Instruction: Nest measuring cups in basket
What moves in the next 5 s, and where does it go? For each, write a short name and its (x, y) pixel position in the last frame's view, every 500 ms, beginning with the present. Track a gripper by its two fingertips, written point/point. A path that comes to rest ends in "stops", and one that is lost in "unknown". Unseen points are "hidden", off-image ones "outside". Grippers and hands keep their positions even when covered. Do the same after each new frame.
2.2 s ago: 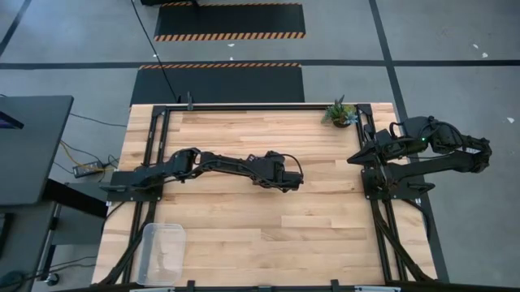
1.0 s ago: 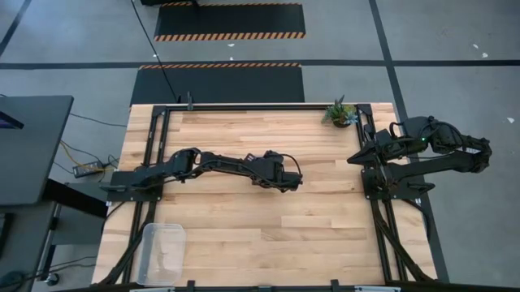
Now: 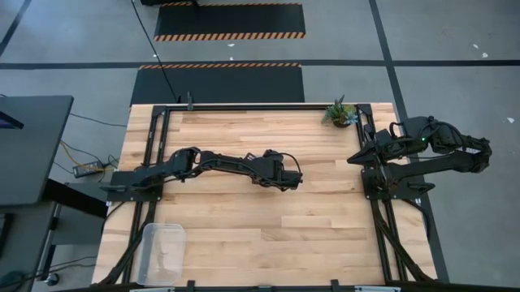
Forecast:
robot's left gripper: (262, 166)/(267, 169) (262, 166)/(267, 169) (262, 166)/(267, 169) (263, 167)/(266, 169) (263, 167)/(266, 169) (263, 165)/(267, 168) (262, 166)/(267, 170) (260, 166)/(266, 170) (268, 163)/(274, 166) (286, 161)/(292, 164) (290, 166)/(296, 169)

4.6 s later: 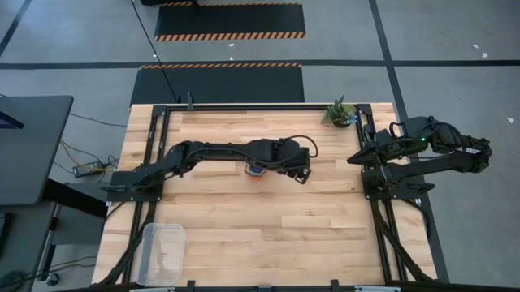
robot's left gripper: (288, 164)/(294, 167) (288, 168)/(294, 172) (275, 174)/(281, 177) (265, 172)/(277, 177) (264, 167)/(275, 172) (260, 168)/(270, 174) (262, 167)/(272, 172) (263, 167)/(273, 172) (261, 164)/(271, 168) (259, 166)/(270, 170) (257, 172)/(266, 179)

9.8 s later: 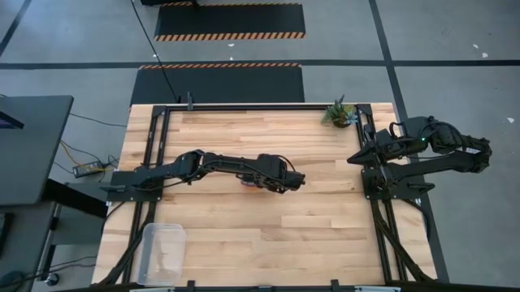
robot's left gripper: (250, 176)/(264, 181) (248, 175)/(266, 182) (253, 166)/(270, 174) (259, 167)/(275, 177) (285, 165)/(298, 180) (283, 162)/(292, 181) (272, 168)/(279, 186) (260, 179)/(274, 192) stops

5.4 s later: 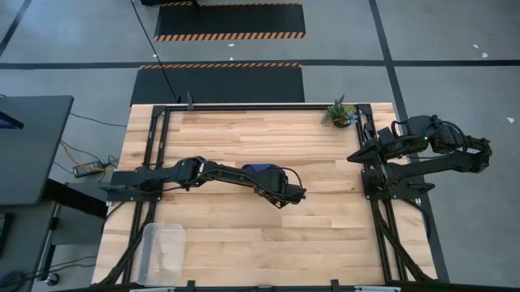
robot's left gripper: (255, 179)/(269, 191) (252, 176)/(266, 189) (250, 169)/(264, 181) (249, 168)/(263, 180) (249, 169)/(263, 181) (249, 170)/(262, 181) (249, 166)/(262, 178) (249, 162)/(262, 174) (248, 166)/(262, 177) stops

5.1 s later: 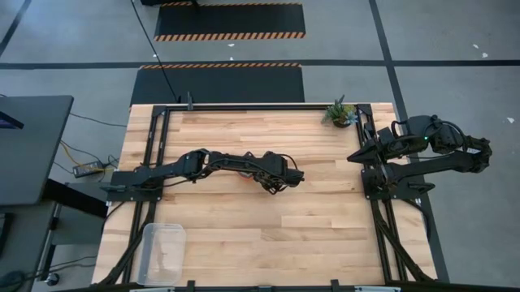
stack of nested colorful measuring cups: (249, 169) (249, 169) (249, 169) (249, 169) (248, 169) (248, 169) (248, 170) (250, 172) (251, 173) (251, 175) (251, 180)
robot's left gripper: (249, 166)/(261, 178) (250, 167)/(259, 177) (252, 169)/(258, 175) (253, 170)/(257, 174) (253, 171)/(257, 175) (252, 172)/(257, 176) (253, 172)/(257, 177) (256, 173)/(260, 177) (255, 175)/(259, 178) (256, 175)/(260, 178) (257, 180)/(261, 183)

